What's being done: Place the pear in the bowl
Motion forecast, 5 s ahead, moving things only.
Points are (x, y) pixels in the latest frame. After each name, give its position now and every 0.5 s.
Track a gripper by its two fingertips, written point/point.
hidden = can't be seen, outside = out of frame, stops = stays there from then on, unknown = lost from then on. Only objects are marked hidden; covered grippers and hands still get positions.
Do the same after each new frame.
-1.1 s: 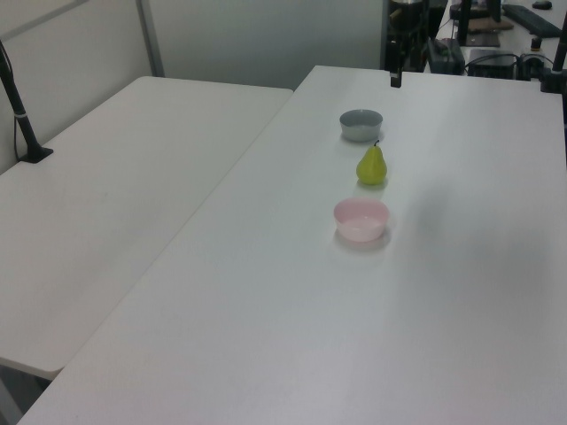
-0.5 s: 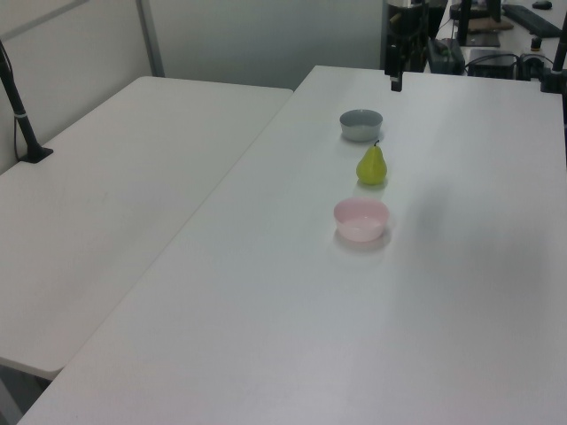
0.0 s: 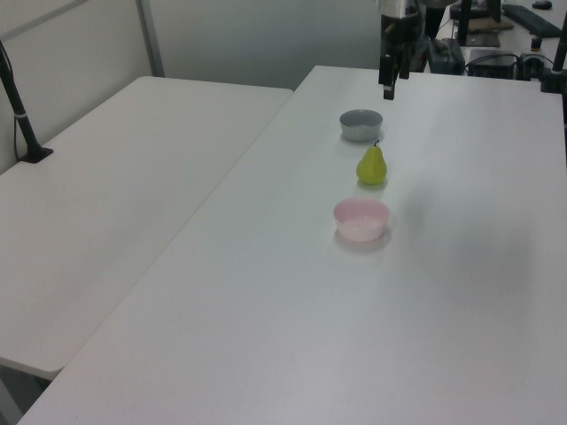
green pear: (372, 166) (372, 166) (372, 166) (372, 166) (372, 166) (375, 131) (379, 107) (372, 120) (370, 155) (374, 189) (367, 196)
gripper: (403, 80)/(389, 100) (385, 118)/(376, 138) (379, 143)/(370, 164) (377, 159)/(369, 179) (376, 160)/(370, 179) (379, 129)/(373, 148) (386, 95)/(378, 113) (376, 112)/(369, 131) (371, 150)/(365, 171) (376, 182)/(372, 205) (369, 188)/(366, 211)

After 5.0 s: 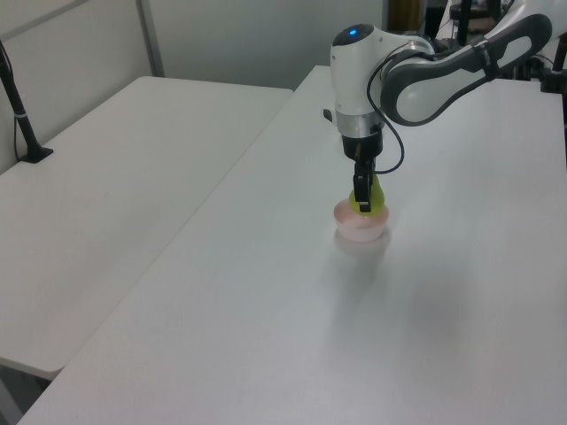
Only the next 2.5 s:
green pear: (367, 196) (364, 201) (361, 210) stops
gripper: (370, 188)/(366, 211) (367, 194)/(363, 216) (368, 192)/(362, 218) (367, 192)/(362, 218) (378, 140)/(368, 165) (404, 83)/(393, 103)

